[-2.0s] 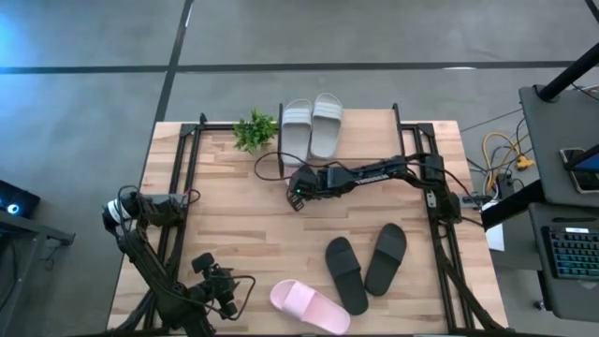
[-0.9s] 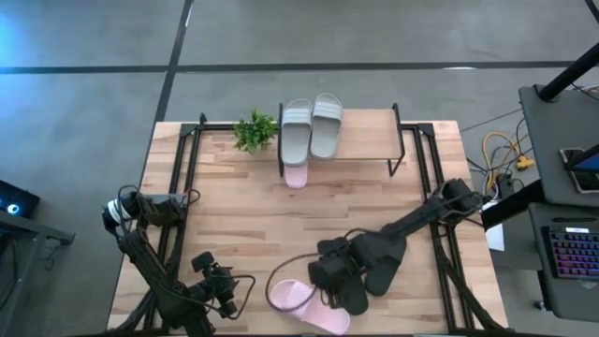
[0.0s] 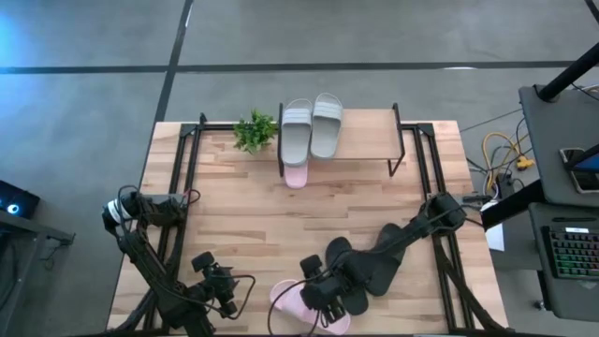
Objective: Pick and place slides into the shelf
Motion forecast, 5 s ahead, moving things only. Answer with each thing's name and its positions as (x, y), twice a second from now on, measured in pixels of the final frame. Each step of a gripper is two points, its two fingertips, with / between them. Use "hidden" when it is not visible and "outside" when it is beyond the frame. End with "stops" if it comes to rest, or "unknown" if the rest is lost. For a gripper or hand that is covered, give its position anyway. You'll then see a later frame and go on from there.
pink slide: (310, 307) (300, 290) (297, 252) (327, 208) (323, 196) (325, 193) (328, 192) (331, 190) (333, 188) stops
robot's right gripper: (313, 304)/(306, 288) (299, 282)/(299, 277) (295, 226)/(295, 226) (341, 198)/(342, 198) (334, 185)/(334, 185) (327, 186)/(334, 183) (336, 195)/(344, 189) (336, 223)/(339, 220) (325, 221)/(326, 219) (344, 214)/(345, 213) (348, 202)/(350, 201)

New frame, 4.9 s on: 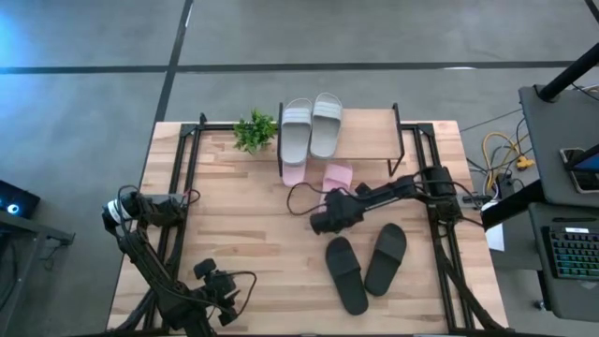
pink slide: (335, 186) (335, 184) (323, 182) (322, 183) (322, 183) (322, 183) (322, 182) (323, 181) (324, 180) (323, 172) (322, 162)
robot's right gripper: (351, 206)/(352, 205) (349, 188)/(349, 187) (335, 189)/(336, 187) (340, 195)/(341, 193) (318, 201)/(319, 200) (325, 199)/(326, 198) (328, 197)/(329, 196) (327, 196)/(328, 195) (328, 220)/(330, 219) (325, 205)/(327, 204) (323, 192)/(324, 191)

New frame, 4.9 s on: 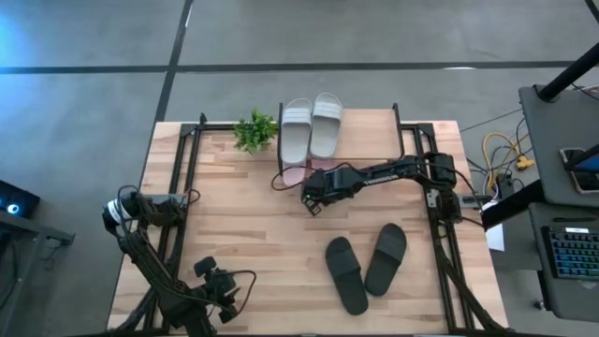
black slide: (346, 275) (346, 275) (346, 275) (346, 275) (345, 274) (344, 271) (348, 219) (345, 198) (348, 195) stops
robot's right gripper: (324, 194)/(326, 193) (317, 190)/(318, 189) (323, 212)/(324, 210) (354, 269)/(355, 264) (351, 273)/(352, 259) (346, 256)/(346, 255) (354, 202)/(354, 202) (353, 183)/(353, 182) (356, 184)/(359, 178) (354, 186)/(358, 177) (384, 225)/(389, 215)

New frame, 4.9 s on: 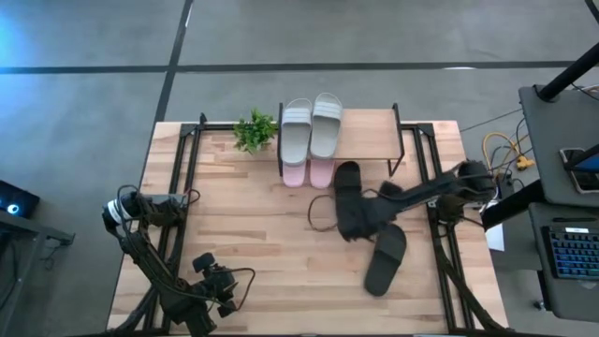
black slide: (386, 259) (386, 259) (386, 259) (386, 249) (378, 220) (374, 205) (372, 199) (372, 196) (374, 197) stops
robot's right gripper: (379, 213)/(384, 204) (401, 264)/(405, 253) (391, 258)/(396, 249) (390, 233)/(391, 232) (384, 200)/(384, 200) (375, 192)/(375, 192) (376, 181)/(377, 181) (376, 185)/(377, 180) (371, 194)/(374, 188) (379, 199)/(384, 193) (385, 241)/(391, 237)

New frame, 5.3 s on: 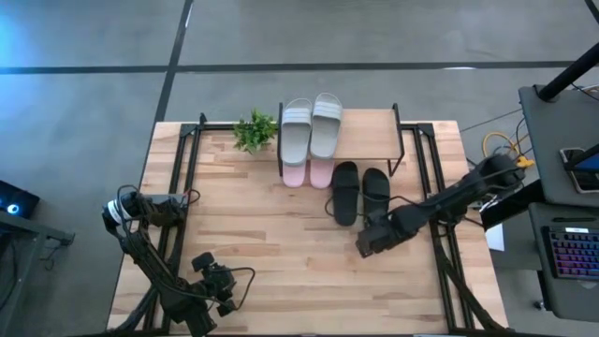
black slide: (345, 194) (345, 194) (345, 194) (345, 193) (346, 181) (346, 157) stops
black slide: (376, 200) (373, 187) (372, 176) (372, 171) (372, 171) (372, 168) (372, 167) (372, 163) (372, 159) stops
robot's left gripper: (230, 271)/(235, 281) (230, 271)/(235, 282) (231, 272)/(236, 283) (231, 273)/(236, 283) (231, 274)/(236, 285) (231, 274)/(237, 285) (232, 274)/(237, 285) (231, 272)/(236, 283) (232, 274)/(237, 285) (235, 278)/(241, 288) (256, 261)/(262, 271)
robot's right gripper: (375, 247)/(379, 246) (376, 216)/(378, 216) (373, 204)/(374, 203) (351, 238)/(352, 238) (341, 215)/(342, 215) (339, 186)/(341, 186) (359, 208)/(360, 208) (368, 200)/(370, 199) (372, 186)/(373, 186) (364, 205)/(366, 205) (371, 219)/(371, 219)

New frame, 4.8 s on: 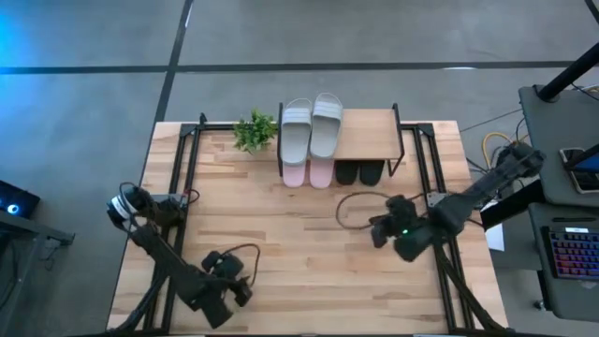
robot's left gripper: (240, 269)/(248, 277) (282, 243)/(286, 254) (295, 211)/(295, 223) (276, 176)/(277, 180) (280, 187)/(281, 192) (256, 191)/(255, 196) (255, 188)/(253, 193) (251, 177)/(250, 181) (252, 178)/(250, 181) (244, 186)/(242, 190) (242, 197)/(241, 202)
robot's right gripper: (369, 220)/(370, 219) (358, 239)/(358, 238) (342, 219)/(341, 218) (388, 198)/(387, 196) (404, 200)/(403, 198) (393, 206)/(392, 205) (387, 203)/(386, 202) (386, 198)/(385, 197) stops

